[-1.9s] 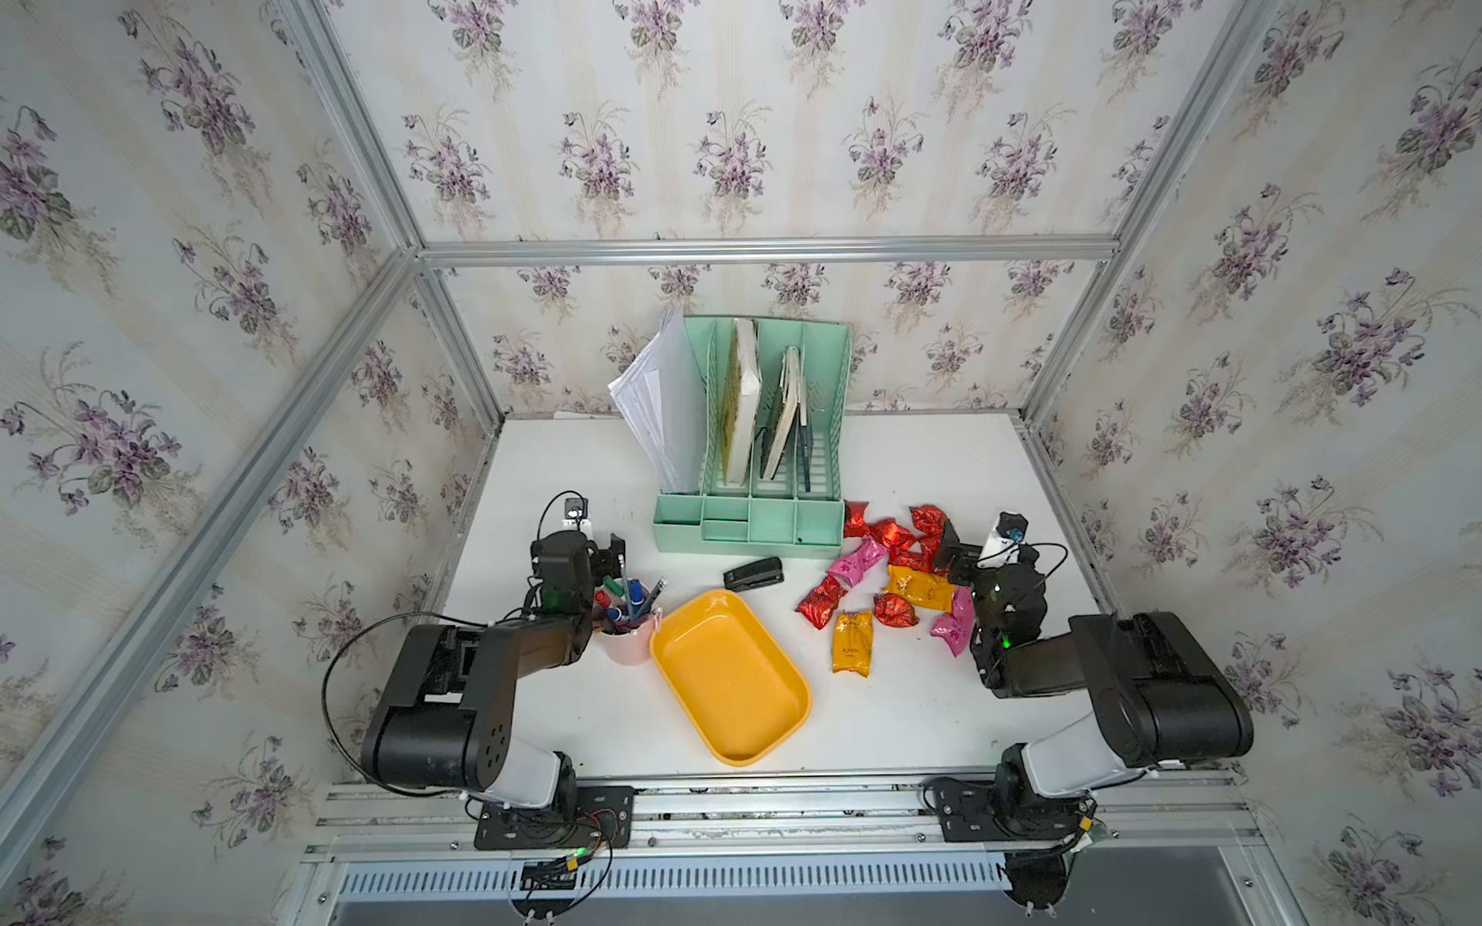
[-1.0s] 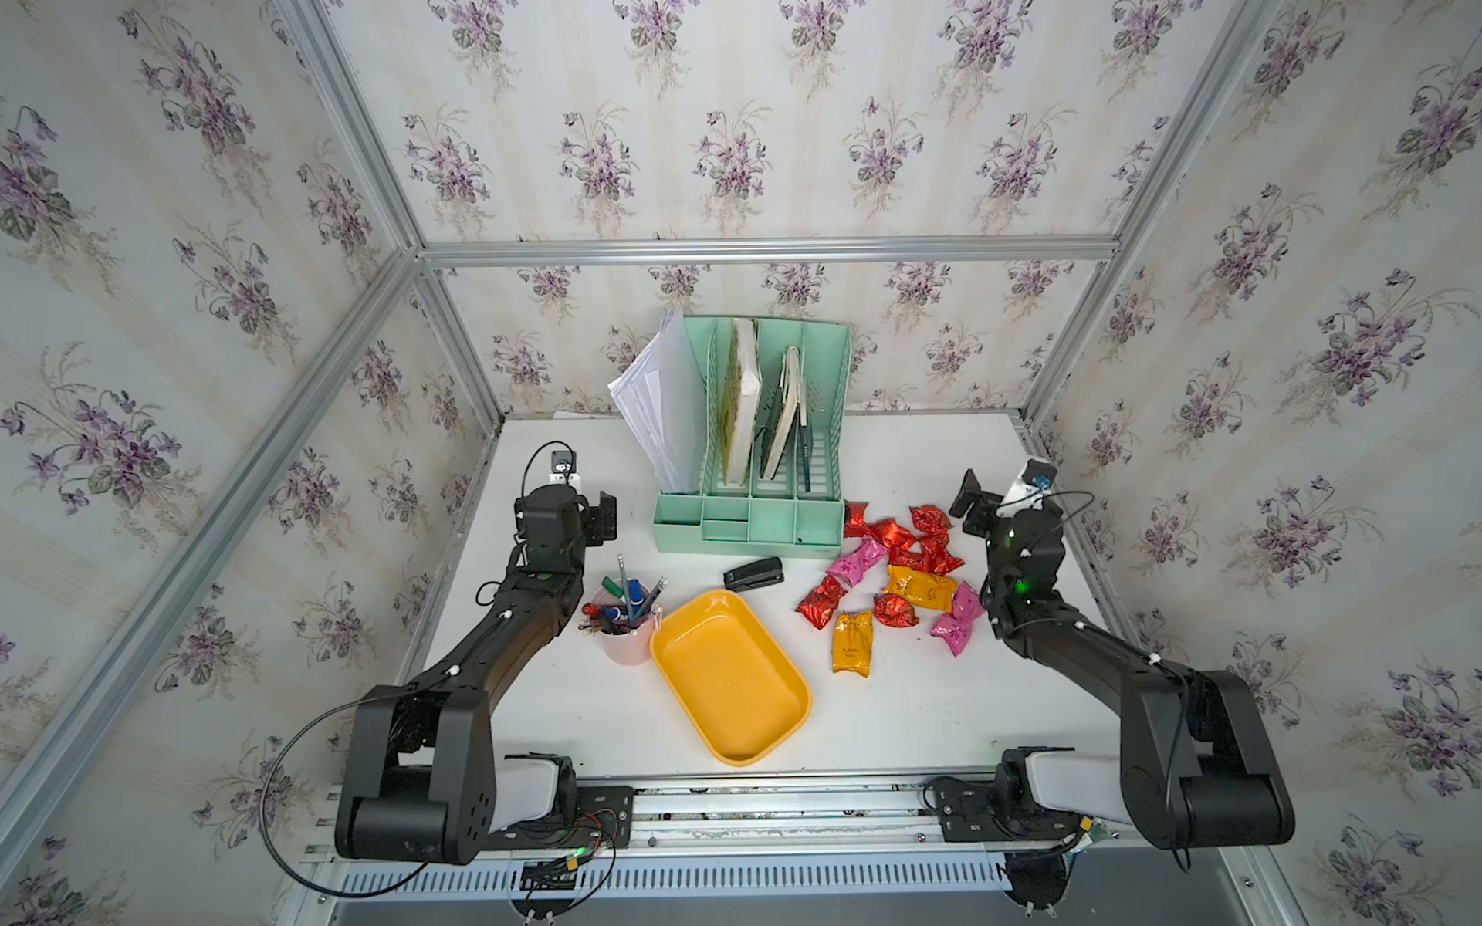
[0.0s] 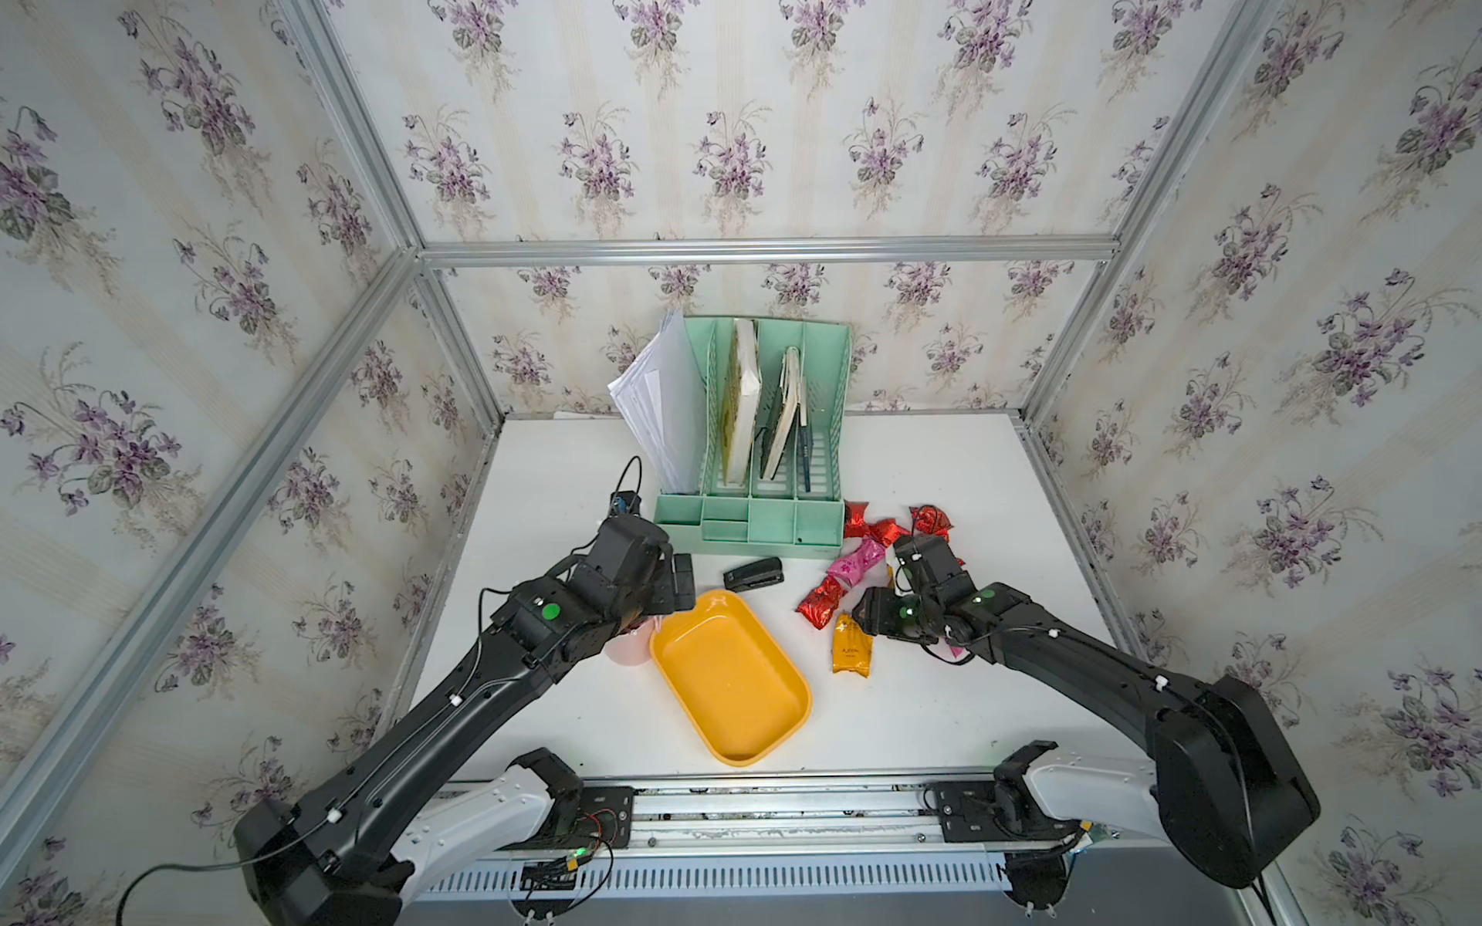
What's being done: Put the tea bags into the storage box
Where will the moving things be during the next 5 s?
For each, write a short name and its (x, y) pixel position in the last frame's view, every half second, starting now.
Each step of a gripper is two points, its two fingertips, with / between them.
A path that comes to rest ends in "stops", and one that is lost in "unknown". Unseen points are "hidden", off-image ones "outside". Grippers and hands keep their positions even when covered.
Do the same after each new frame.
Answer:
yellow tea bag: (852, 641) (854, 631) (828, 627) (749, 640) (727, 657) (741, 645) (756, 629) stops
yellow storage box: (729, 676) (729, 676) (729, 676) (729, 676) (729, 676) (749, 665) (765, 656) stops
robot's left gripper: (627, 575)/(689, 567) (647, 560)/(710, 553) (633, 567)/(695, 553) (591, 566)/(655, 546) (565, 592)/(629, 571) (571, 591)/(636, 572) (583, 585)/(647, 567) (609, 573)/(671, 557) (615, 569)/(676, 554) (605, 589)/(665, 570) (612, 580)/(672, 560)
robot's right gripper: (853, 614)/(884, 620) (846, 619)/(860, 622) (850, 593)/(852, 593) (737, 620)/(738, 619) (683, 648)/(689, 644) (721, 622)/(741, 615) (724, 599)/(762, 586) (808, 568)/(837, 572) (816, 599)/(838, 606) (827, 580)/(828, 581) (819, 578)/(821, 578)

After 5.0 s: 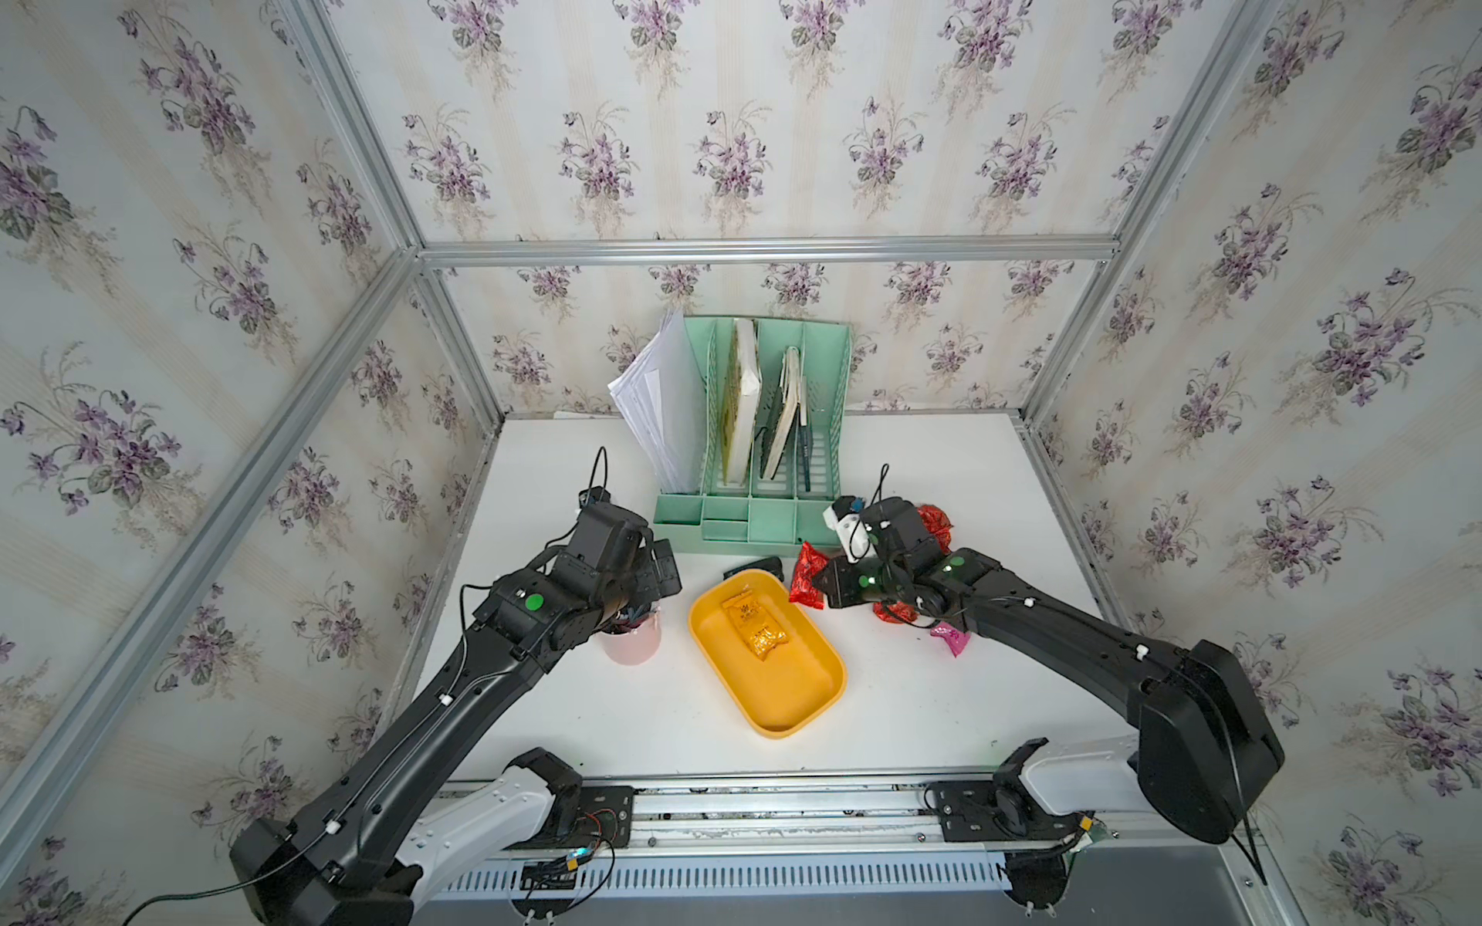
red tea bag: (811, 576) (729, 625) stops
pink tea bag: hidden (850, 558) (850, 558) (848, 558) (848, 558) (849, 558) (846, 552) (775, 588) (753, 605) stops
robot's left gripper: (612, 579)/(672, 559) (600, 581)/(661, 561) (589, 594)/(651, 575) (627, 552)/(689, 543) (650, 534)/(711, 533) (644, 552)/(704, 546) (637, 560)/(697, 547) (645, 545)/(704, 529) (626, 564)/(686, 549) (634, 564)/(693, 548) (664, 561)/(723, 547)
robot's right gripper: (813, 582)/(814, 581) (731, 628)/(732, 627) (723, 637)/(734, 630) (790, 561)/(816, 563) (839, 559)/(864, 574) (840, 558)/(847, 561) (851, 552)/(852, 552) (767, 601)/(768, 601) (745, 614)/(748, 613) (781, 565)/(816, 560) (883, 588)/(914, 608)

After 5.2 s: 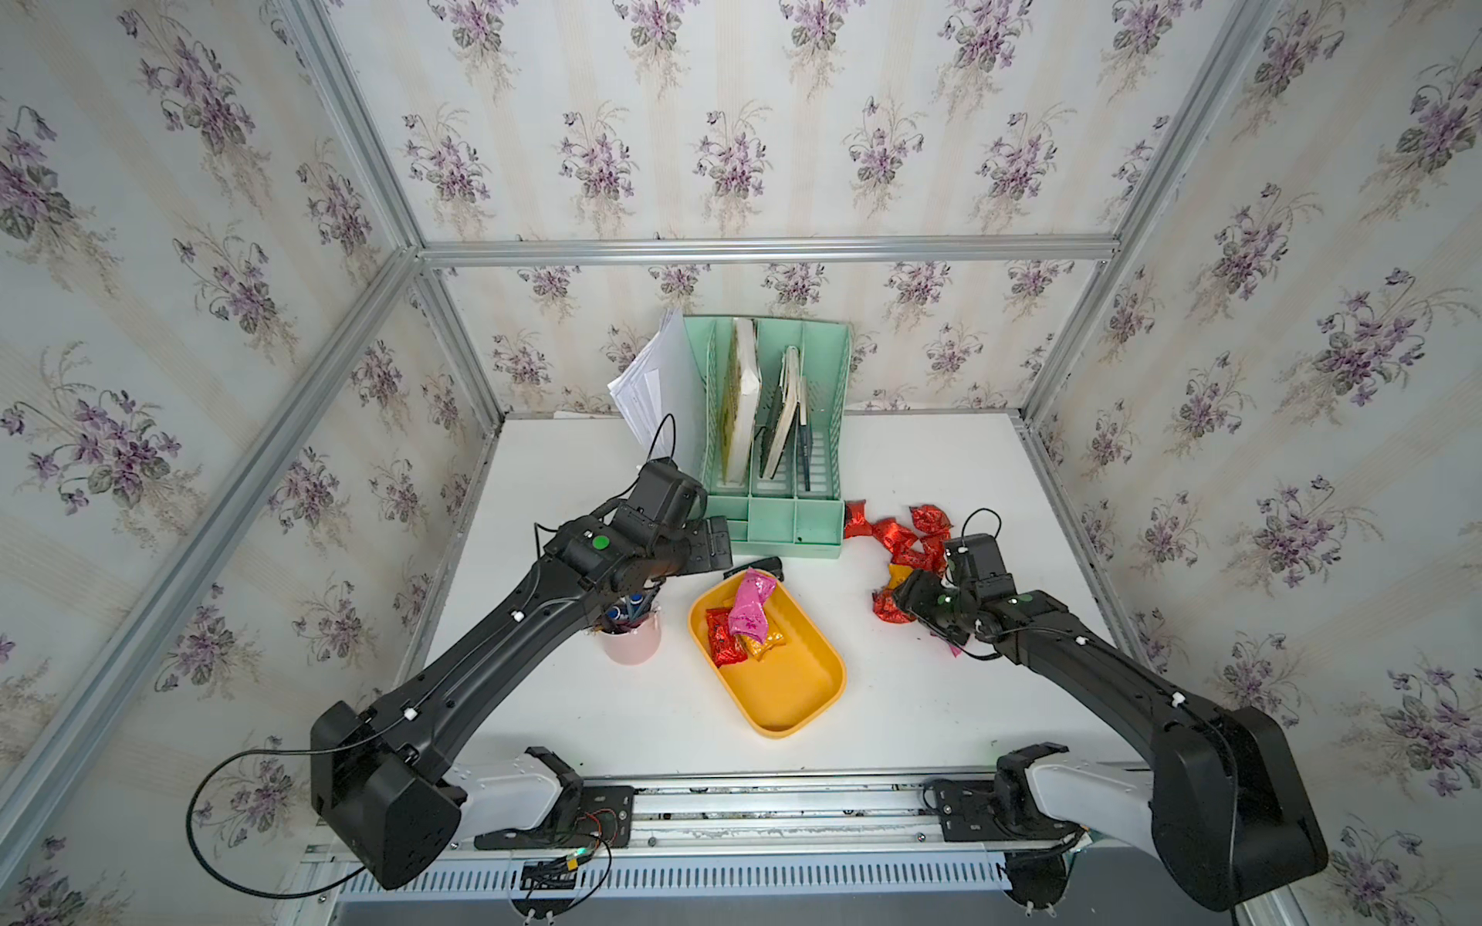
red tea bag: (894, 607) (893, 602) (864, 587) (744, 594) (720, 617) (718, 629) stops
pink tea bag: (959, 620) hidden (954, 623) (954, 623) (954, 623) (954, 623) (958, 626) (964, 631) (970, 638) (956, 624) (881, 588)
robot's left gripper: (669, 552)/(727, 540) (667, 558)/(725, 548) (656, 569)/(715, 555) (634, 577)/(692, 558) (604, 596)/(665, 575) (619, 589)/(679, 569) (649, 567)/(708, 551) (671, 561)/(729, 550) stops
robot's right gripper: (893, 594)/(921, 614) (903, 611)/(906, 613) (885, 582)/(886, 583) (747, 595)/(748, 594) (728, 609)/(729, 608) (730, 612)/(754, 595) (862, 552)/(889, 560) (935, 587)/(975, 618) (951, 606)/(988, 638) (967, 608)/(979, 618) (873, 580)/(878, 582)

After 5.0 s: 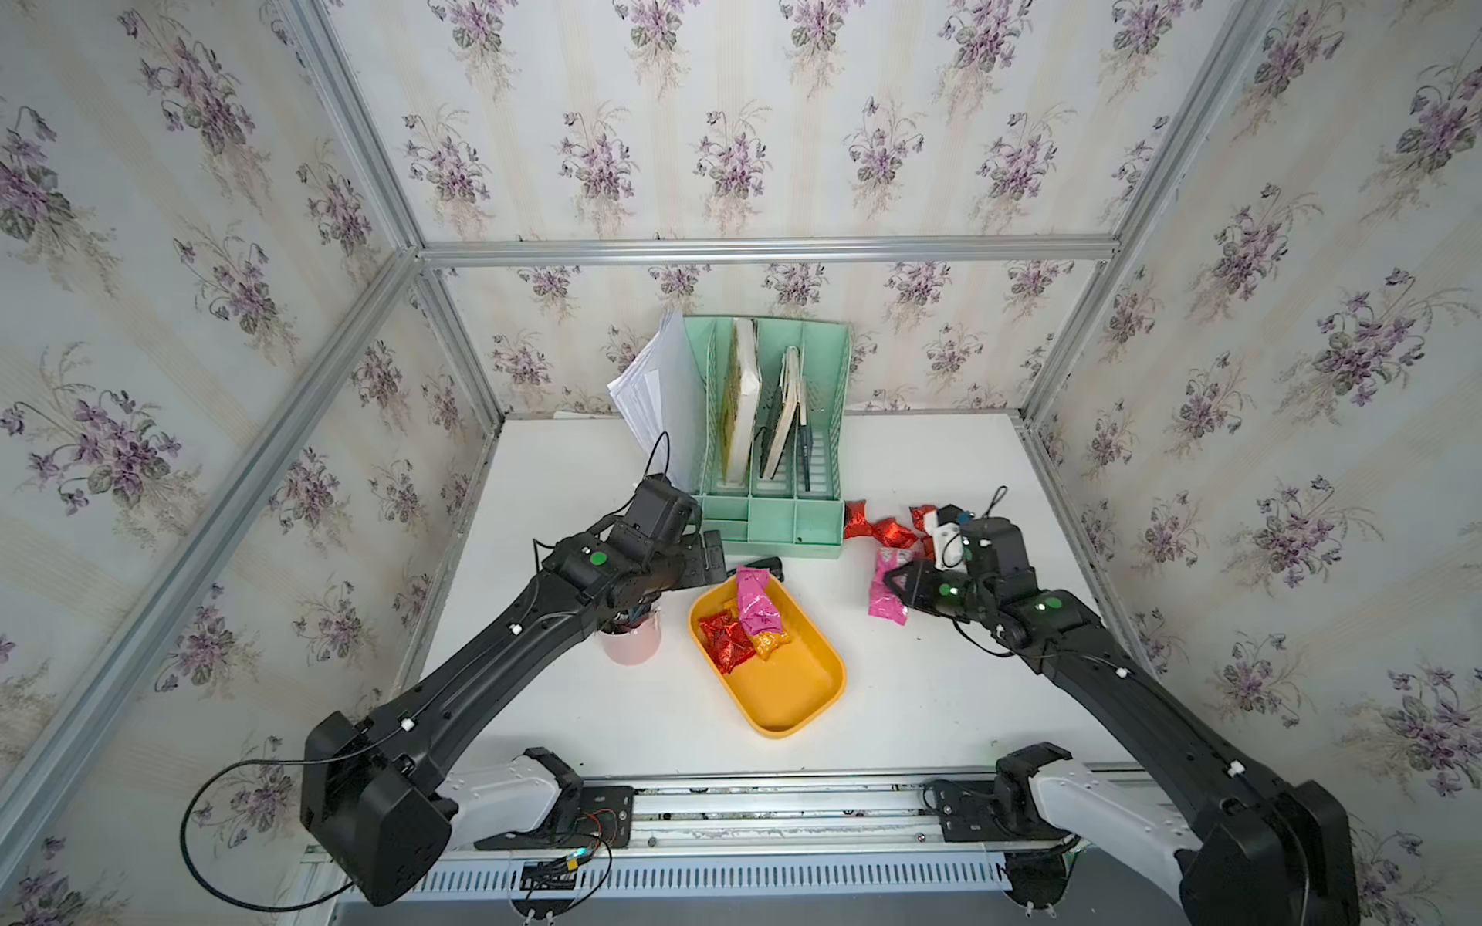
pink tea bag: (889, 583) (801, 640) (808, 660) stops
yellow tea bag: hidden (924, 588) (924, 588) (924, 588) (924, 588) (923, 588) (920, 587) (909, 583) (861, 590) (776, 657) (778, 674)
robot's left gripper: (664, 567)/(721, 554) (650, 581)/(707, 564) (644, 587)/(701, 568) (658, 567)/(717, 555) (668, 558)/(727, 553) (663, 559)/(722, 555) (651, 570)/(711, 562) (646, 573)/(706, 561) (650, 566)/(709, 553) (629, 576)/(689, 562) (626, 586)/(685, 568)
robot's right gripper: (884, 578)/(890, 580) (795, 641)/(799, 639) (791, 649)/(813, 635) (890, 563)/(921, 579) (910, 570)/(934, 611) (918, 567)/(931, 615) (924, 574)/(932, 599) (931, 570)/(938, 583) (850, 571)/(859, 575) (770, 645)/(779, 641) (762, 646)/(791, 632)

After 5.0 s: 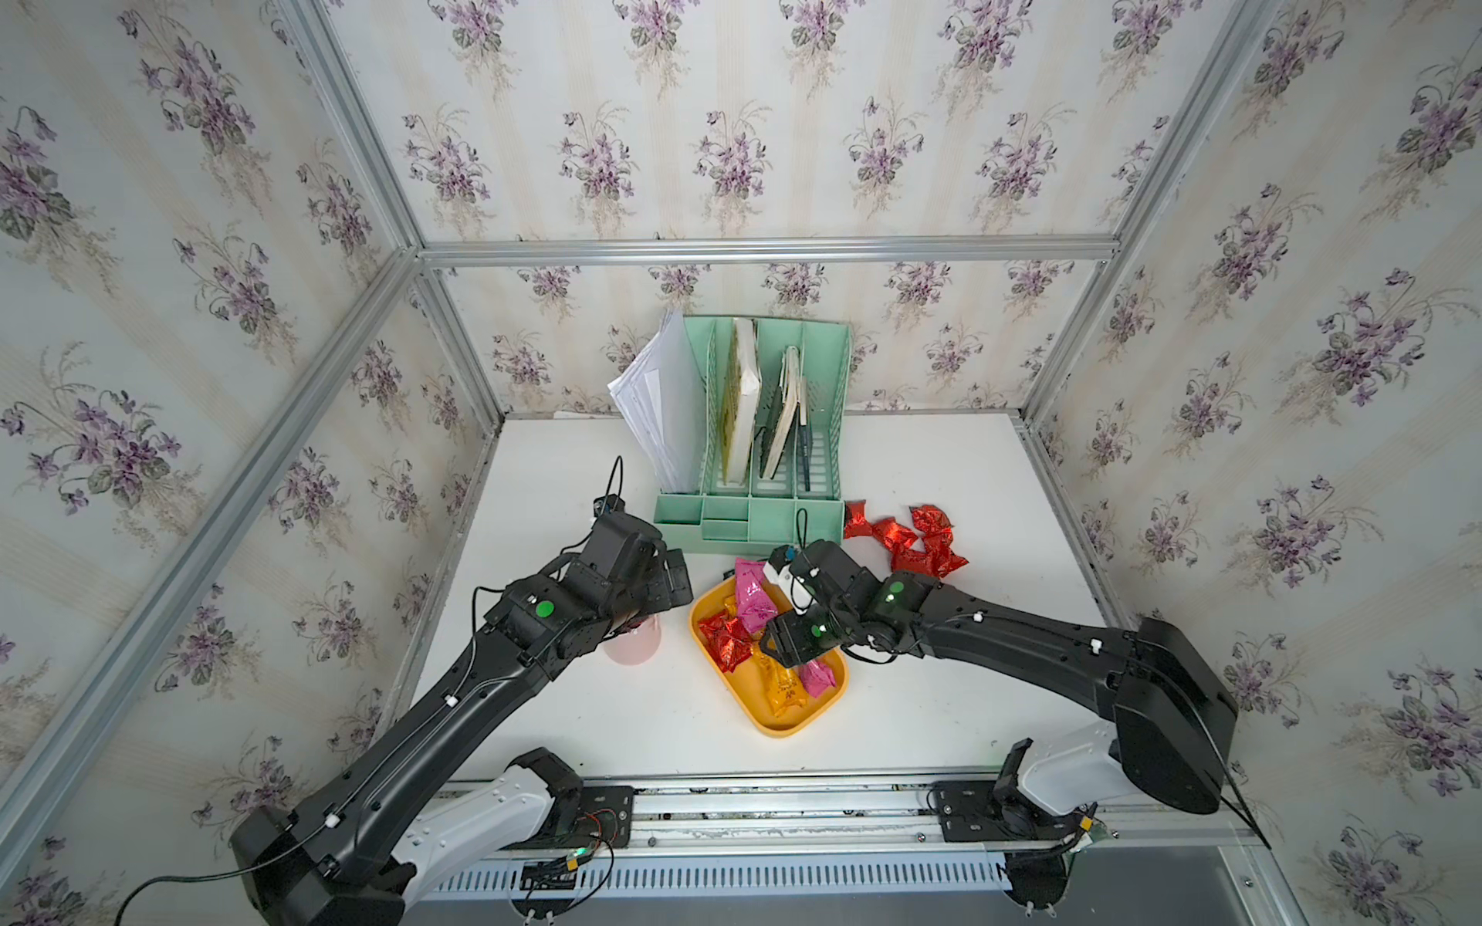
red tea bag: (857, 519) (857, 519) (857, 519) (857, 519) (857, 521) (862, 519) (851, 523) (750, 623) (748, 674) stops
robot's left gripper: (625, 586)/(685, 568) (647, 572)/(706, 556) (666, 552)/(726, 544) (659, 562)/(720, 556) (650, 574)/(711, 566) (644, 583)/(704, 570) (640, 590)/(700, 574) (639, 583)/(700, 575) (635, 597)/(695, 593) (654, 574)/(713, 570) (672, 559)/(729, 550)
robot's right gripper: (762, 646)/(791, 632) (846, 538)/(874, 546) (845, 503)/(872, 513) (838, 498)/(862, 506) (850, 504)/(876, 512) (855, 522)/(868, 526) (846, 520)/(855, 522) (742, 636)/(752, 632) (744, 679)/(766, 670) (817, 557)/(854, 563) (910, 552)/(940, 576)

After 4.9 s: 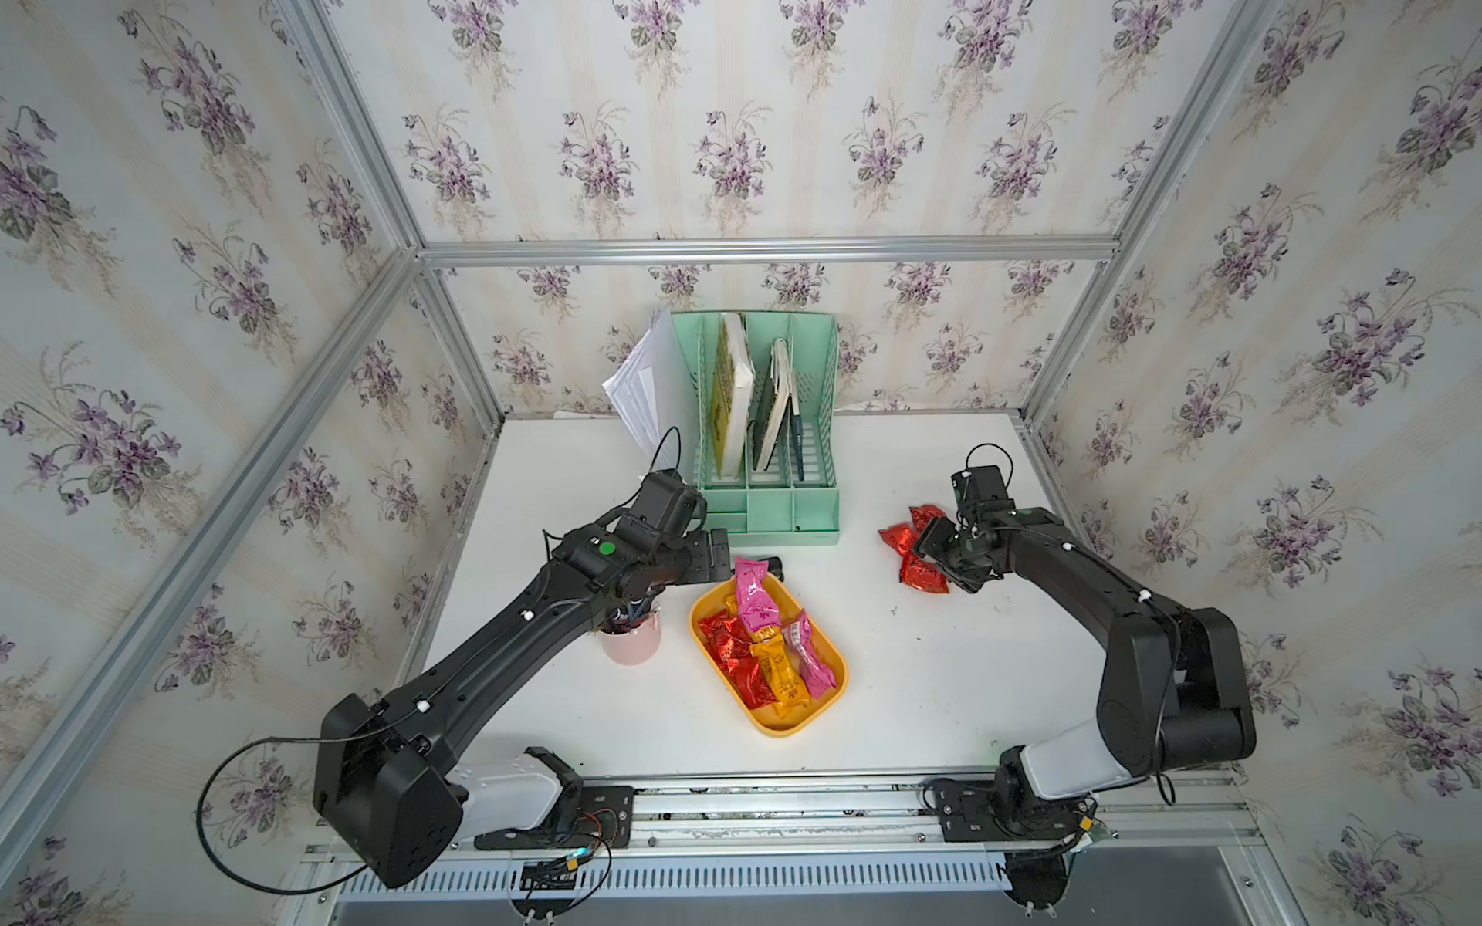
red tea bag: (924, 574) (924, 574) (924, 571) (924, 569) (888, 583) (799, 618) (774, 643) stops
robot's left gripper: (670, 561)/(727, 553) (673, 558)/(730, 549) (655, 571)/(712, 557) (653, 570)/(711, 555) (661, 574)/(719, 564) (654, 606)/(710, 597) (640, 625)/(696, 614) (639, 595)/(698, 586) (657, 568)/(715, 559) (663, 555)/(720, 544) (660, 555)/(718, 543)
robot's right gripper: (915, 550)/(946, 573) (917, 552)/(931, 587) (919, 554)/(927, 589) (926, 565)/(929, 579) (901, 574)/(907, 583) (793, 614)/(801, 615) (757, 653)/(782, 645) (805, 574)/(838, 580) (902, 523)/(929, 543) (888, 514)/(918, 524) (886, 540)/(914, 550)

